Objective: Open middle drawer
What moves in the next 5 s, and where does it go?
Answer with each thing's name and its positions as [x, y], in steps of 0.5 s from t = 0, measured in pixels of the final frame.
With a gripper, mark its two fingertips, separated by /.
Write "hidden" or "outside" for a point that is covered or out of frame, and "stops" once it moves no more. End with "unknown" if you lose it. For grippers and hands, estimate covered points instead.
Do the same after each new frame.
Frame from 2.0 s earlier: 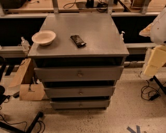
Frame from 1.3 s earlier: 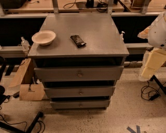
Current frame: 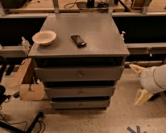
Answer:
robot gripper: [130, 65]/[136, 104] [130, 63]/[136, 102] [128, 65]/[134, 103] [119, 79]/[122, 117] [109, 94]/[110, 129] [113, 92]/[113, 126] [114, 90]/[113, 124] [109, 86]/[109, 116] [105, 85]/[105, 111] [104, 85]/[104, 111] [101, 85]/[101, 110]

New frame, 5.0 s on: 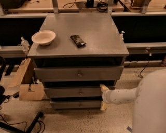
grey drawer with knob: [80, 90] [80, 90] [80, 90] [80, 92] [80, 93] [80, 94] stops
robot gripper: [101, 85]/[101, 110] [98, 85]/[100, 106] [96, 86]/[98, 101] [97, 88]/[98, 100] [98, 90]/[98, 98] [99, 93]/[100, 98] [103, 98]/[103, 102] [104, 98]/[103, 102] [103, 98]/[102, 102] [105, 95]/[106, 104] [106, 88]/[109, 114]

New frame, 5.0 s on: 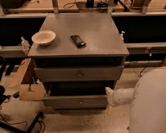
grey drawer with knob: [80, 95] [80, 95] [80, 95] [80, 95] [80, 96] [80, 96] [79, 97] [79, 99] [79, 101] [79, 102] [79, 103]
robot gripper: [106, 88]/[109, 114] [103, 88]/[107, 114] [101, 91]/[103, 113] [100, 93]/[102, 110] [101, 95]/[102, 106] [101, 97]/[101, 104] [101, 99]/[102, 105] [102, 102]/[103, 109] [103, 105]/[104, 112] [104, 108]/[104, 115] [104, 110]/[105, 116]

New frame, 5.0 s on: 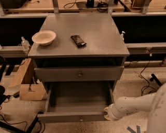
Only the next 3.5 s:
robot gripper: [104, 110]/[105, 116] [104, 112]/[105, 119] [104, 113]/[105, 119] [104, 113]/[105, 119] [104, 113]/[105, 119] [104, 113]/[105, 119] [104, 113]/[107, 125] [104, 111]/[108, 132]

